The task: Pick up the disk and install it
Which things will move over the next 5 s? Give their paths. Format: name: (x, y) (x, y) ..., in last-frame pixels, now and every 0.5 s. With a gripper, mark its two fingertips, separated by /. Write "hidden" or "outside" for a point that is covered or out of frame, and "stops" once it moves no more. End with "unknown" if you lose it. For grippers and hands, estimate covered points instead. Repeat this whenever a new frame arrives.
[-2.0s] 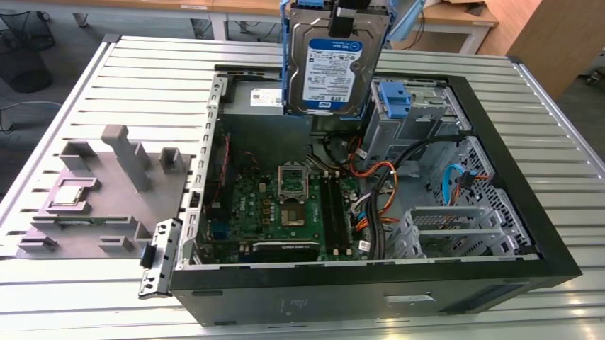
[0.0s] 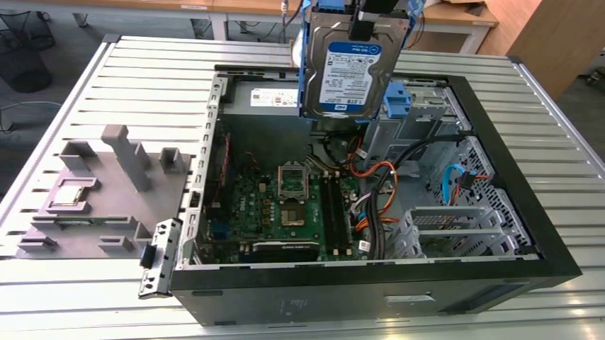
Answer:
hard disk in blue caddy: (351, 59) (356, 59) (362, 60) (368, 60) (373, 62) (379, 63) (384, 64) (389, 65) (392, 69) (395, 73) (397, 77)
gripper: (355, 26)/(358, 40) (362, 26)/(364, 40) (367, 26)/(370, 40) (374, 26)/(377, 40) (382, 27)/(385, 40) (390, 27)/(394, 41) (393, 29)/(397, 43) (396, 32)/(400, 46) (398, 35)/(403, 49) (401, 39)/(405, 53) (403, 44)/(408, 59)

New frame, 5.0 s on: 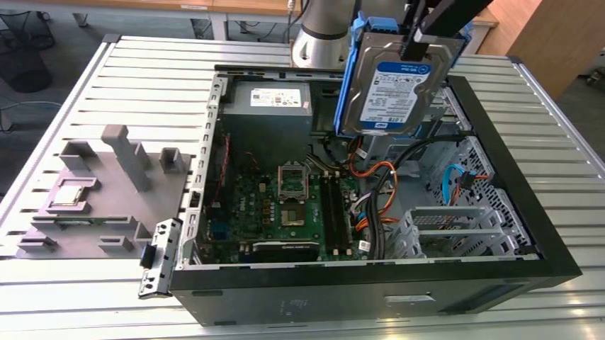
hard disk in blue caddy: (397, 77) (399, 84) (401, 90) (404, 97) (407, 105) (410, 112) (413, 119) (415, 126) (418, 131) stops
gripper: (403, 44)/(408, 59) (406, 49)/(411, 65) (409, 56)/(414, 72) (412, 63)/(418, 80) (416, 70)/(422, 88) (420, 78)/(425, 96) (423, 85)/(430, 104) (427, 92)/(433, 112) (430, 98)/(437, 119) stops

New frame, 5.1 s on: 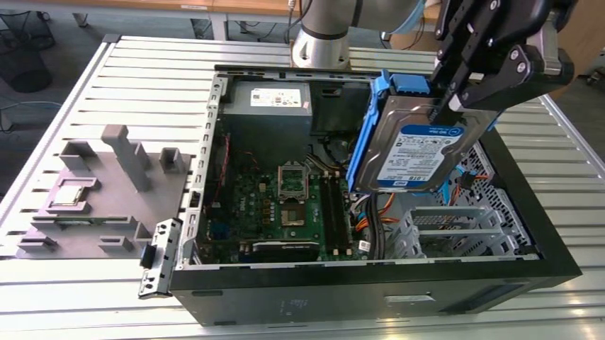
hard disk in blue caddy: (420, 134) (425, 136) (430, 137) (433, 141) (437, 144) (442, 147) (449, 150) (457, 151) (465, 152) (473, 154) (480, 155)
gripper: (431, 99)/(438, 119) (438, 99)/(445, 120) (443, 102)/(451, 122) (447, 107)/(455, 128) (453, 110)/(461, 132) (459, 113)/(468, 135) (468, 116)/(476, 138) (477, 118)/(486, 140) (486, 119)/(495, 141) (496, 119)/(505, 141) (504, 120)/(514, 142)

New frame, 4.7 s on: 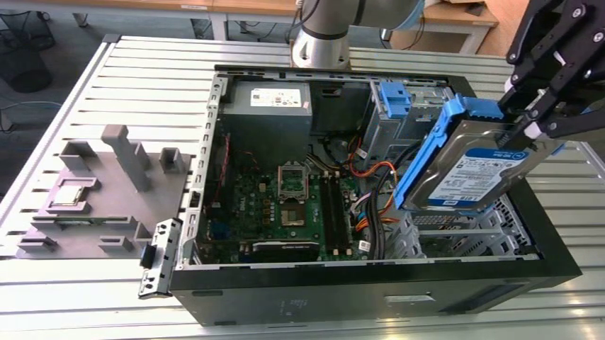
hard disk in blue caddy: (475, 154) (482, 155) (488, 157) (493, 158) (493, 159) (493, 161) (493, 163) (493, 165) (492, 167) stops
gripper: (499, 120)/(509, 142) (507, 120)/(517, 142) (514, 121)/(525, 143) (517, 123)/(528, 145) (517, 126)/(528, 148) (517, 128)/(528, 150) (516, 130)/(527, 152) (517, 132)/(528, 154) (518, 134)/(530, 155) (517, 136)/(528, 158) (516, 138)/(527, 160)

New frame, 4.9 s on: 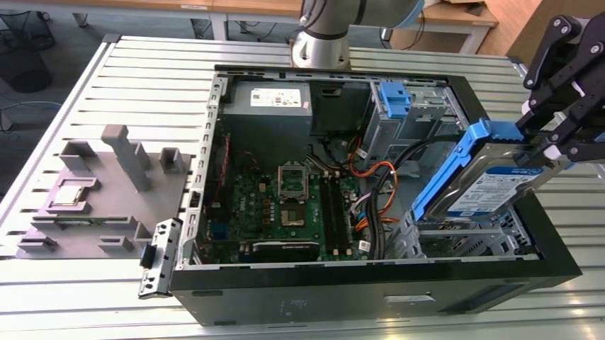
hard disk in blue caddy: (492, 171) (491, 171) (491, 172) (491, 172) (491, 173) (490, 174) (489, 176) (488, 177) (486, 179) (485, 181) (483, 184)
gripper: (516, 138)/(527, 160) (516, 138)/(527, 160) (516, 139)/(527, 160) (515, 140)/(526, 161) (516, 140)/(527, 162) (515, 141)/(526, 163) (515, 142)/(526, 163) (514, 142)/(525, 164) (512, 145)/(523, 166) (509, 148)/(520, 169) (506, 152)/(516, 173)

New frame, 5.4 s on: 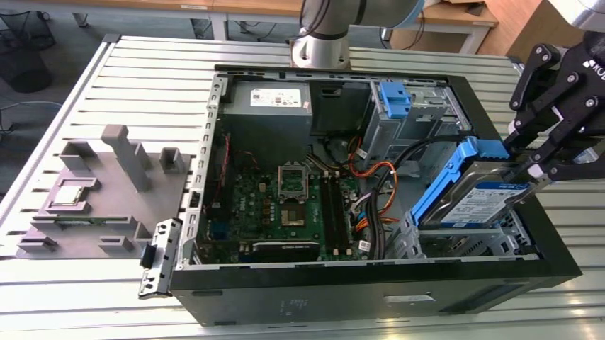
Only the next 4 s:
hard disk in blue caddy: (481, 187) (480, 189) (478, 191) (476, 194) (473, 197) (471, 200) (464, 208) (453, 221) (443, 233)
gripper: (503, 155)/(513, 176) (501, 158)/(511, 179) (501, 159)/(510, 180) (498, 162)/(508, 183) (495, 165)/(505, 186) (492, 169)/(501, 190) (489, 173)/(498, 193) stops

